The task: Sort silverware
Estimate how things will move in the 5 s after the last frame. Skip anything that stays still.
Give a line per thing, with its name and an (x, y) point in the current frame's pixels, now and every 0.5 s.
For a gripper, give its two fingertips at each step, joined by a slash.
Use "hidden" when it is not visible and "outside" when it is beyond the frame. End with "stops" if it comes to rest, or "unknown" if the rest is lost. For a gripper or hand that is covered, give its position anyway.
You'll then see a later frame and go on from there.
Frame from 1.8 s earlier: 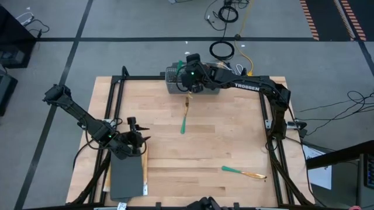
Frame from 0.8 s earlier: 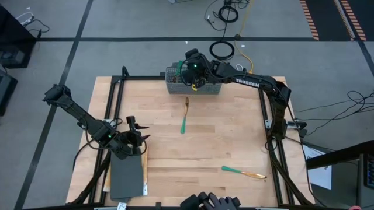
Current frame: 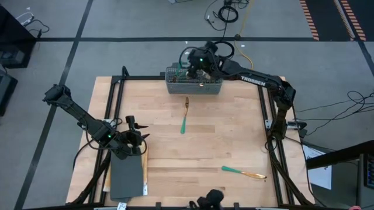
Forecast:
gray cutlery basket: (193, 79) (193, 79) (193, 79) (193, 79) (193, 79) (199, 77) (199, 76) (199, 76) (209, 76) stops
robot's right gripper: (192, 55)/(193, 54) (183, 75)/(189, 69) (182, 76)/(188, 72) (181, 69)/(187, 66) (183, 68)/(184, 67) (182, 66)/(183, 65) (184, 68)/(186, 67) (186, 69)/(187, 68) (189, 64)/(189, 64) stops

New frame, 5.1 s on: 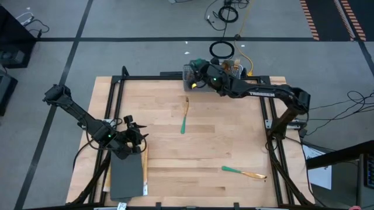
green-handled gold knife: (185, 116) (185, 116) (185, 116) (185, 116) (185, 116) (185, 116) (186, 120) (190, 124) (191, 124) (191, 124) (188, 128)
robot's right gripper: (191, 64)/(191, 64) (195, 68)/(195, 68) (190, 67)/(195, 62) (183, 95)/(184, 86) (184, 118)/(183, 110) (177, 125)/(177, 117) (188, 133)/(189, 125) (189, 137)/(191, 130) (186, 128)/(191, 122) (189, 133)/(194, 127) (197, 137)/(198, 135)

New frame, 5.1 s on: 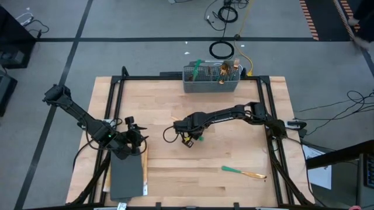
green-handled gold knife: (188, 129) (195, 136) (198, 139) (199, 140) (199, 141) (199, 141) (199, 141) hidden (203, 81) (207, 66) (206, 67)
robot's right gripper: (198, 137)/(198, 136) (201, 135)/(201, 135) (206, 135)/(206, 133) (203, 142)/(202, 135) (204, 144)/(205, 137) (206, 141)/(206, 141) (203, 139)/(203, 139) (209, 116)/(209, 116) (206, 81)/(206, 81) (211, 60)/(211, 60) (207, 66)/(207, 66)

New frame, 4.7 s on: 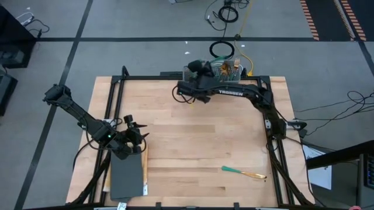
green-handled gold knife: (209, 63) (204, 69) (200, 74) (199, 75) (199, 75) hidden hidden hidden hidden hidden hidden
robot's right gripper: (209, 62)/(209, 62) (205, 69)/(205, 69) (205, 72)/(202, 70) (204, 66)/(200, 62) (211, 76)/(215, 70) (209, 77)/(215, 74) (204, 74)/(211, 71) (197, 71)/(203, 69) (200, 67)/(202, 67) (200, 70)/(207, 69) (200, 64)/(206, 63)

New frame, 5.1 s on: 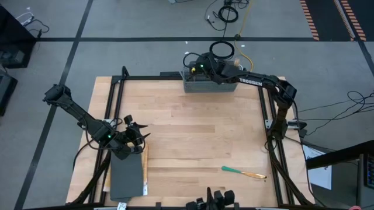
green-handled gold knife: (244, 173) (244, 173) (244, 173) (244, 173) (244, 173) (244, 173) (244, 173) (244, 173) (239, 170) (217, 157) (195, 143)
robot's right gripper: (199, 64)/(205, 63) (187, 67)/(192, 65) (195, 79)/(199, 75) (220, 142)/(222, 136) (227, 163)/(229, 156) (231, 169)/(232, 161) (231, 171)/(232, 164) (232, 172)/(233, 166) (229, 169)/(230, 169) (214, 155)/(214, 155) (188, 146)/(188, 140)

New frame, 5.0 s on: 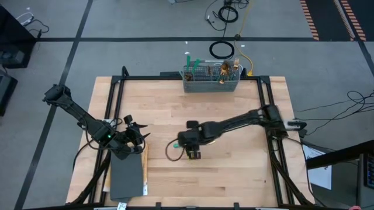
green-handled gold knife: (195, 143) (194, 145) (192, 147) (189, 143) (186, 140) (183, 136) (184, 135) (185, 134) (189, 134) (193, 134) (195, 134)
robot's right gripper: (188, 146)/(188, 140) (191, 151)/(189, 146) (188, 148)/(188, 148) (182, 136)/(182, 136) (179, 130)/(179, 128) (175, 134)/(178, 127) (180, 137)/(183, 131) (189, 139)/(191, 133) (190, 136)/(190, 136) (196, 135)/(196, 135) (195, 137)/(195, 135)

